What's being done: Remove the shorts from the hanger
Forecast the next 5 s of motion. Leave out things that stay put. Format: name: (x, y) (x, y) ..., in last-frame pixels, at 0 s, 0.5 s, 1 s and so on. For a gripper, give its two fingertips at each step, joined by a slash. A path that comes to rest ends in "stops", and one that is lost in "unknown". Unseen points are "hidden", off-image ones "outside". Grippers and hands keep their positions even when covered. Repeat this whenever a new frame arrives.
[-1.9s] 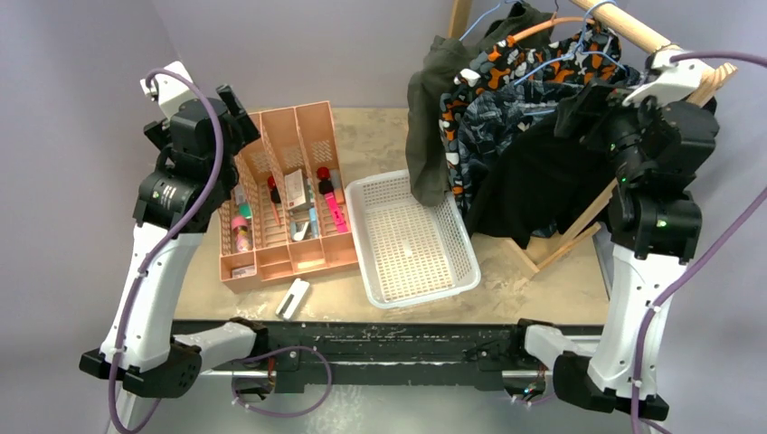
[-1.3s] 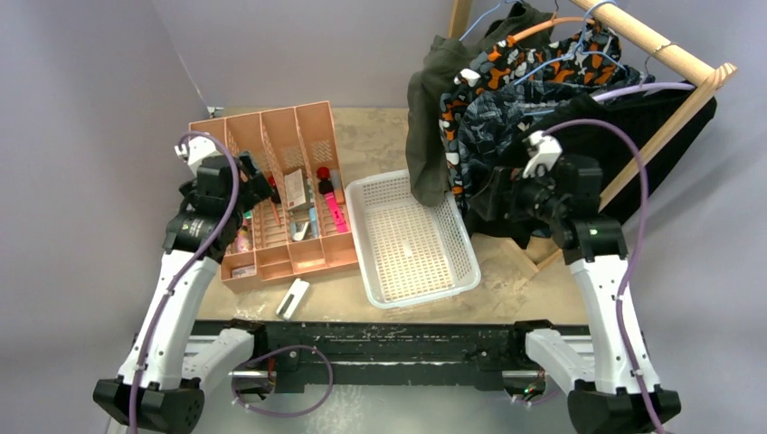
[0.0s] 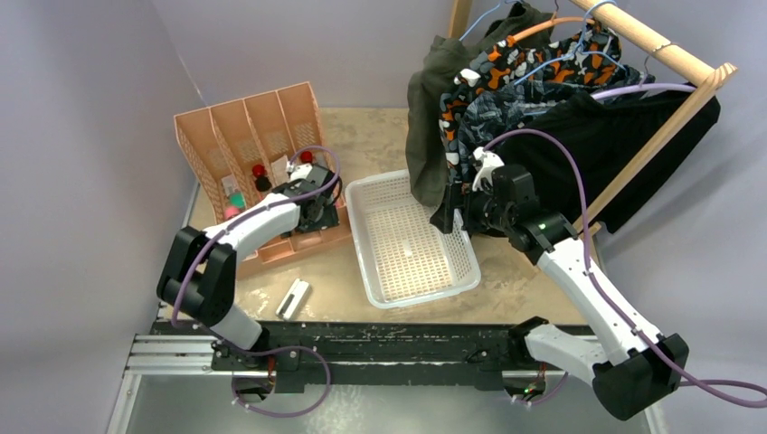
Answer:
orange desk organizer: (266, 183) (255, 165) (253, 161) (253, 161) (248, 154) (246, 150) (246, 149) (245, 149) (241, 151) (238, 150) (235, 142)
robot's left gripper: (291, 232)/(324, 225) (281, 210)/(312, 203) (277, 199)/(310, 189) (302, 230)/(330, 217) (275, 235)/(304, 221) (258, 233)/(286, 217) (239, 226)/(267, 207) (253, 208)/(281, 191) (227, 219)/(254, 200) (221, 213)/(249, 193) (242, 255)/(266, 235)
robot's right gripper: (431, 219)/(462, 216) (434, 219)/(464, 216) (434, 219)/(464, 215) (434, 219)/(465, 214) (436, 219)/(467, 214) (422, 217)/(450, 209) (363, 231)/(388, 214) (370, 224)/(398, 208) (373, 225)/(401, 209) (373, 227)/(402, 212) (376, 230)/(405, 215)

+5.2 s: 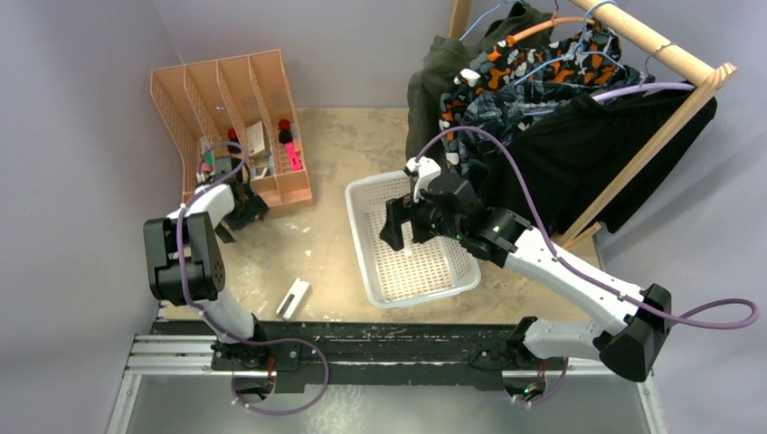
white plastic basket: (411, 237) (411, 237) (370, 237) (357, 237) (346, 237) (336, 237) (313, 241) (294, 248) stops
small white stapler: (292, 299) (292, 299) (292, 299) (292, 299) (290, 299) (286, 301) (272, 305) hidden hidden hidden hidden
robot's left gripper: (234, 239)/(259, 221) (216, 227)/(241, 209) (201, 223)/(227, 199) (188, 231)/(213, 202) (263, 223)/(292, 205) (277, 230)/(307, 215) (253, 228)/(285, 211) (249, 229)/(280, 211) (262, 228)/(293, 211) (257, 223)/(290, 205) (308, 140)/(337, 128)
robot's right gripper: (381, 234)/(411, 221) (358, 250)/(387, 239) (296, 260)/(323, 243) (296, 240)/(326, 221) (388, 231)/(421, 226) (366, 245)/(397, 238) (330, 245)/(361, 235) (308, 251)/(338, 245) (347, 215)/(383, 212) (405, 180)/(442, 183) (417, 249)/(450, 247)

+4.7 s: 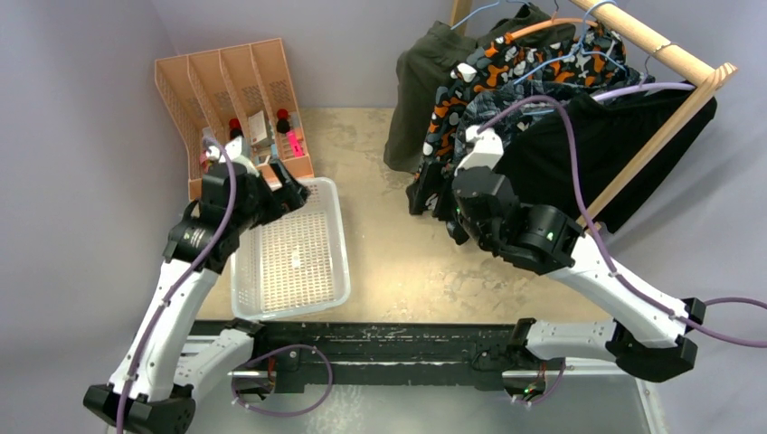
black shorts: (587, 162) (587, 162) (587, 162) (587, 162) (587, 162) (584, 165) (576, 169) (570, 169) (568, 177) (548, 208) (538, 222)
lilac hanger: (641, 92) (641, 92) (641, 92) (641, 92) (641, 92) (639, 91) (627, 84) (618, 78) (617, 81) (568, 122) (539, 147)
robot's left gripper: (277, 205)/(308, 191) (359, 115)/(389, 110) (315, 151)/(349, 143) (312, 172)/(345, 162) (310, 180)/(342, 170) (310, 182)/(342, 172) (309, 184)/(341, 173) (310, 184)/(341, 173) (310, 185)/(342, 174) (311, 186)/(342, 176) (302, 205)/(335, 198)
robot's right gripper: (409, 189)/(446, 190) (422, 253)/(453, 254) (445, 158)/(481, 171) (505, 111)/(546, 135) (547, 93)/(585, 117) (561, 112)/(582, 126) (577, 113)/(581, 116) (577, 106)/(582, 109) (583, 108)/(588, 111) (538, 157)/(542, 159) (522, 189)/(525, 190)

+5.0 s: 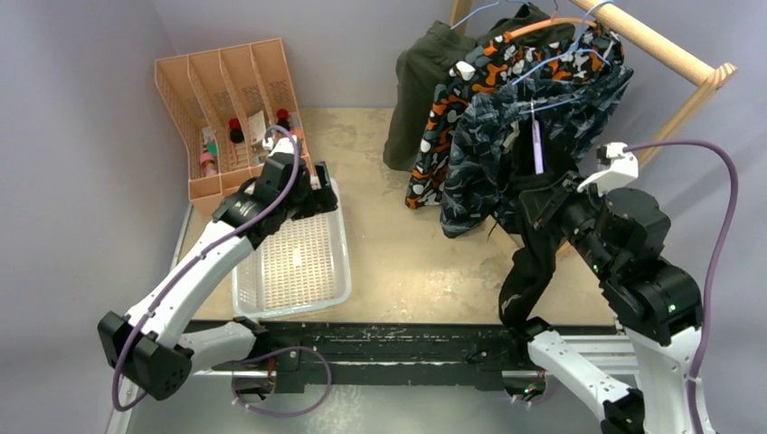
black shorts: (537, 223) (515, 237) (504, 246) (488, 248) (461, 249) (439, 250) (439, 252) (430, 256) (422, 261) (416, 264) (416, 265)
lilac hanger: (537, 149) (494, 161) (474, 171) (456, 176) (428, 178) (404, 180) (400, 181) (395, 197) (389, 214) (385, 225) (384, 226)
robot's left gripper: (300, 207)/(334, 199) (294, 211)/(328, 203) (294, 211)/(328, 203) (287, 195)/(322, 184) (284, 191)/(318, 178) (343, 174)/(366, 166) (373, 179)/(373, 179) (369, 181)/(369, 181) (365, 197)/(365, 197) stops
robot's right gripper: (520, 192)/(524, 192) (487, 212)/(489, 211) (496, 216)/(499, 215) (464, 211)/(466, 209) (442, 217)/(444, 215) (431, 212)/(432, 211) (429, 216)/(430, 214) (423, 208)/(437, 200) (395, 231)/(412, 221) (393, 222)/(402, 217) (394, 240)/(399, 238)

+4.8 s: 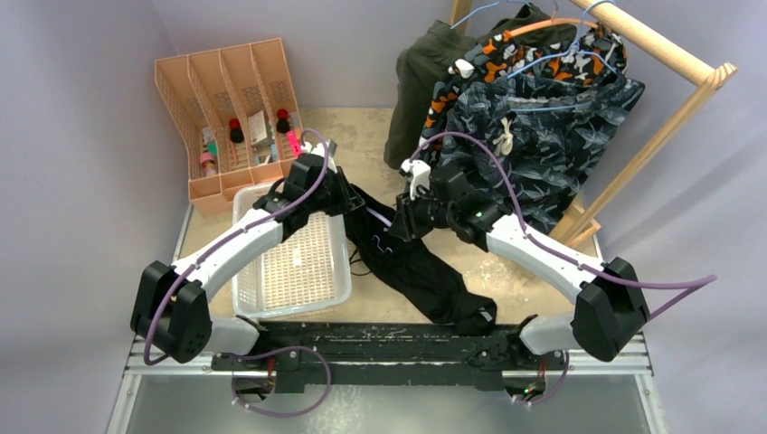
black shorts: (416, 264) (417, 266) (414, 264) (407, 255) (403, 250) (406, 256) (411, 263) stops
lilac hanger: (385, 225) (382, 227) (384, 220) (385, 209) (390, 194) (394, 192) (395, 197) (391, 198) (386, 195) (383, 191) (380, 187)
robot's left gripper: (363, 202)/(363, 202) (362, 204)/(362, 204) (350, 202)/(350, 202) (343, 166)/(343, 166) (349, 170)/(349, 170) (350, 191)/(357, 189) (347, 195)/(365, 187) (383, 197)/(393, 185) (403, 195)/(404, 194) (398, 180)/(398, 180) (397, 179)/(397, 179)
robot's right gripper: (389, 232)/(397, 228) (393, 240)/(397, 238) (400, 230)/(400, 230) (408, 229)/(408, 229) (421, 229)/(421, 229) (420, 222)/(420, 222) (413, 221)/(413, 221) (409, 222)/(409, 222) (407, 222)/(407, 222) (400, 230)/(423, 223) (413, 250)/(418, 249)

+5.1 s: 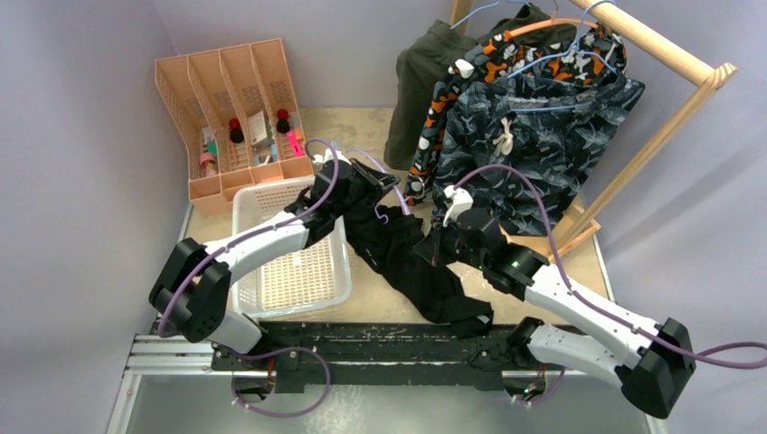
black shorts: (413, 264) (413, 264) (413, 264) (412, 264) (411, 265) (413, 266) (412, 260) (393, 219) (387, 217) (392, 237) (392, 237)
lilac hanger: (380, 187) (378, 186) (377, 185) (374, 182) (371, 179) (368, 156) (330, 150) (312, 154) (315, 159) (340, 166) (361, 167)
robot's left gripper: (397, 179)/(397, 179) (395, 180)/(395, 180) (396, 178)/(396, 178) (395, 180)/(395, 179) (391, 181)/(391, 181) (379, 127)/(379, 127) (336, 117)/(336, 117) (321, 126)/(321, 126) (315, 125)/(315, 124) (353, 139)/(353, 139) (368, 129)/(368, 129)
robot's right gripper: (416, 248)/(417, 248) (413, 250)/(414, 250) (404, 248)/(409, 246) (406, 252)/(410, 251) (407, 255)/(407, 255) (417, 267)/(417, 267) (398, 232)/(398, 232) (381, 140)/(381, 140) (390, 191)/(390, 191) (393, 223)/(413, 220) (390, 236)/(403, 225)

